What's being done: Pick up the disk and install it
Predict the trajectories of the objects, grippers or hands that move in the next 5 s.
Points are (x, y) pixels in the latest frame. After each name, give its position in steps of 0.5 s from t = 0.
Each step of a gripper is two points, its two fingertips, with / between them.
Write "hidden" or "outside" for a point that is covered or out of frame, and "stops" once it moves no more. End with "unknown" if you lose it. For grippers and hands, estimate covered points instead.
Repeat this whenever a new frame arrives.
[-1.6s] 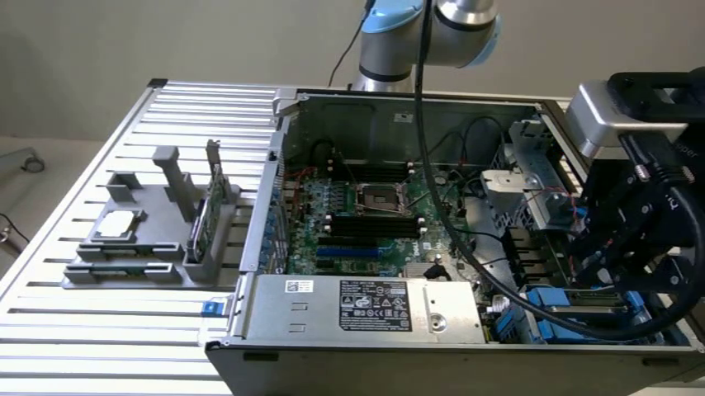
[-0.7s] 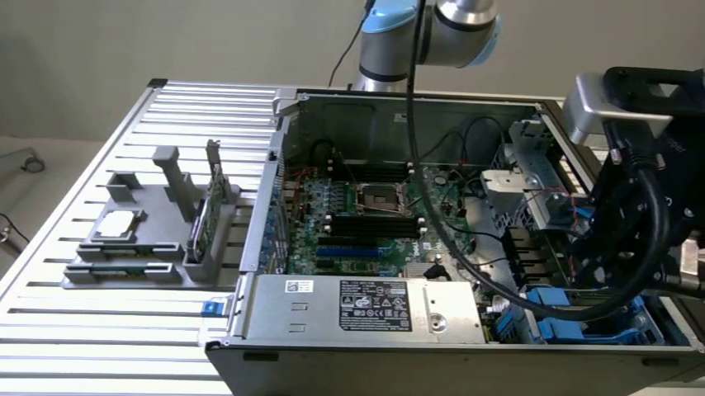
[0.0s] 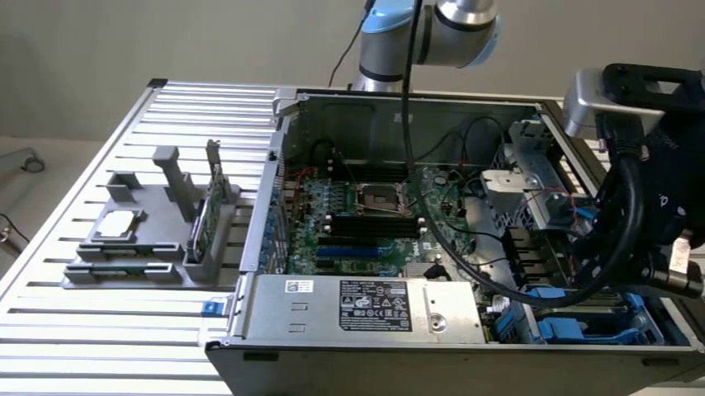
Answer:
gripper: (584, 258)/(585, 284) (586, 260)/(584, 285) (589, 261)/(584, 285) (591, 263)/(583, 285) (593, 265)/(583, 286) (595, 267)/(582, 286) (597, 269)/(582, 286) (599, 271)/(581, 287) (601, 273)/(581, 287) (603, 276)/(580, 287) (604, 278)/(579, 288)

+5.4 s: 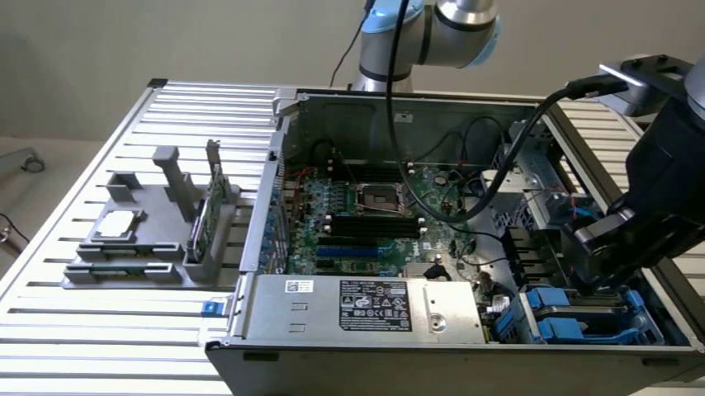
gripper: (604, 280)/(578, 288) (606, 283)/(578, 288) (607, 286)/(577, 289) (607, 288)/(576, 289) (608, 290)/(576, 289) stops

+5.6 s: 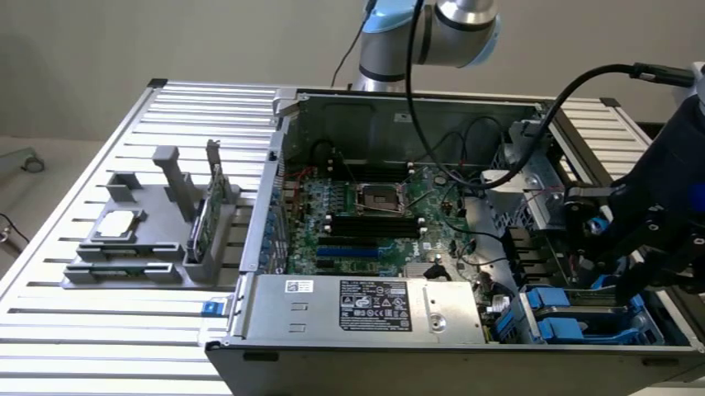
gripper: (617, 294)/(584, 281) (617, 296)/(584, 282) (618, 298)/(584, 282) (618, 299)/(585, 283) (624, 301)/(591, 284) (630, 303)/(598, 285) (635, 305)/(603, 287) (633, 309)/(601, 291) stops

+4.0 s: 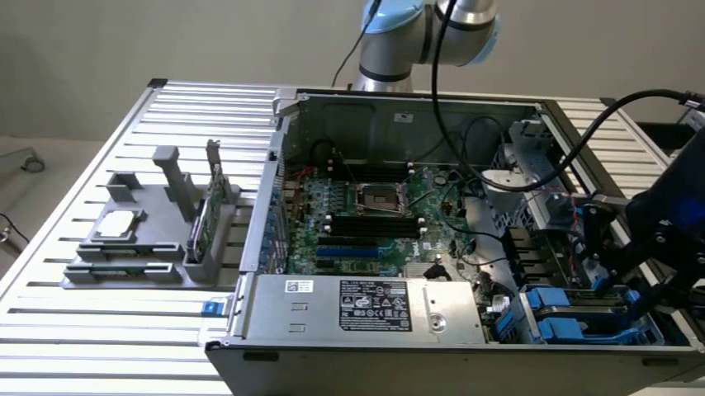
gripper: (632, 312)/(601, 293) (631, 312)/(601, 293) (628, 309)/(603, 293) (625, 306)/(606, 293) (625, 304)/(606, 291) (626, 301)/(608, 289) (628, 298)/(610, 286) (630, 296)/(612, 283) (630, 294)/(612, 281) stops

